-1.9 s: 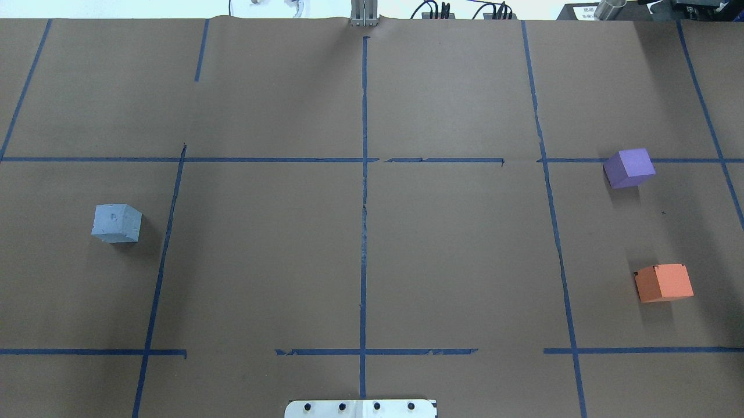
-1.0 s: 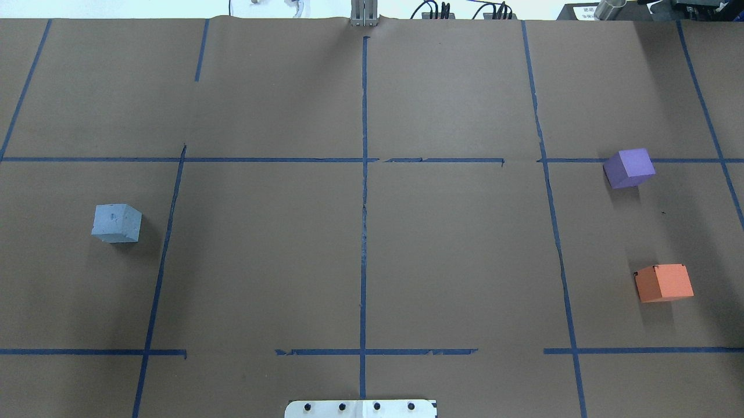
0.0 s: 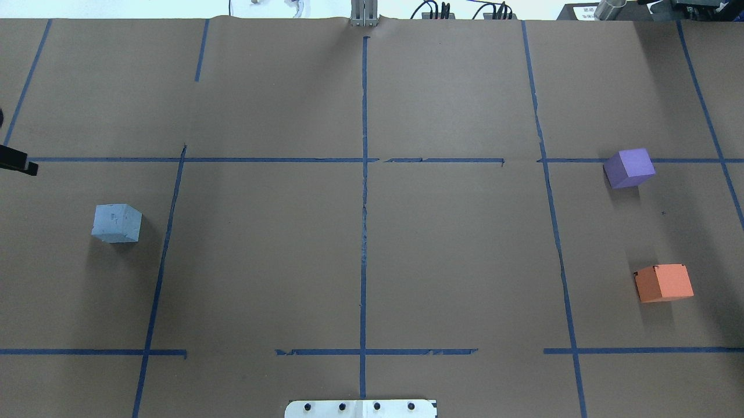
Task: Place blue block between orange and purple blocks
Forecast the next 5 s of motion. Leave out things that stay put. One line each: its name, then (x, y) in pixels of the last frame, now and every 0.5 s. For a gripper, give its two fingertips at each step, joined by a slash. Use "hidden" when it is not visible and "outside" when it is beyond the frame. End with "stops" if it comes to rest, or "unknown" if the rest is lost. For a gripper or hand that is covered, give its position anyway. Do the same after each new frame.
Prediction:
light blue block: (117, 223) (117, 223) (120, 222) (122, 220) (154, 206) (257, 183) (325, 201) (360, 211) stops
robot's left gripper: outside/(34, 171) (64, 199)/(108, 196) (97, 217)/(139, 215) (105, 225)/(141, 225) (145, 204)/(167, 204) (255, 183)/(278, 184) (343, 201)/(366, 202) (344, 214)/(379, 215) (323, 187)/(367, 186) (217, 148)/(266, 153) (37, 116)/(87, 130)
robot's right gripper: outside outside outside outside outside outside outside outside outside outside (721, 131)/outside

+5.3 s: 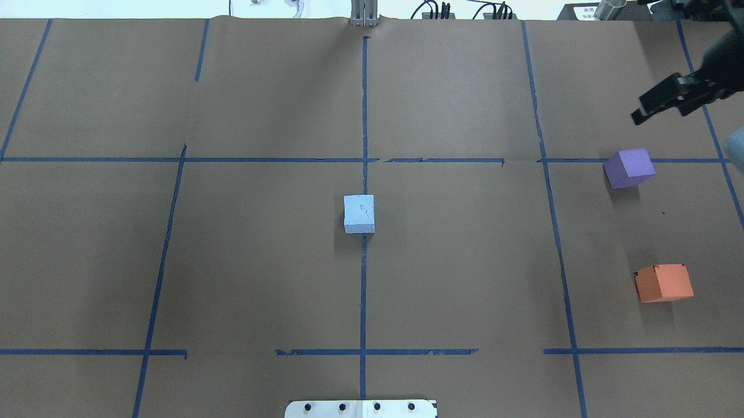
light blue block: (359, 214) (359, 214) (359, 214) (360, 214) (362, 214) (368, 207) (424, 191) (502, 193) (567, 209) (633, 226) (647, 231)
robot's right gripper: (629, 123)/(672, 115) (453, 156)/(501, 153) (346, 179)/(393, 179) (336, 199)/(379, 198) (346, 214)/(388, 213) (350, 212)/(375, 211) (403, 183)/(427, 184) (517, 193)/(541, 191) (614, 226)/(637, 223) (640, 229)/(666, 226) (651, 216)/(694, 211)

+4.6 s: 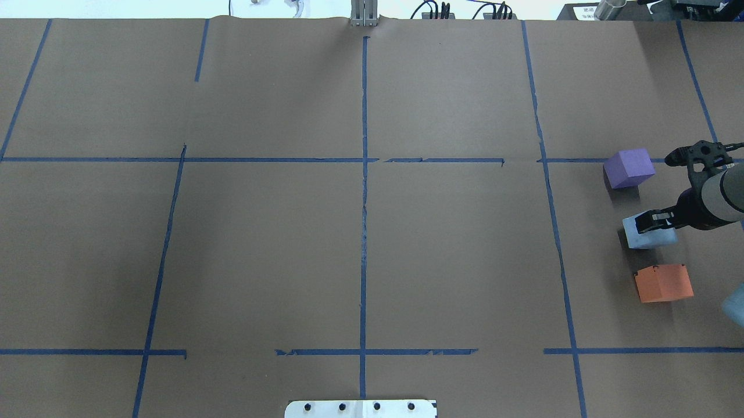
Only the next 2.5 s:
robot's right gripper: (638, 229)/(670, 225) (668, 208)/(711, 203) outside outside stops

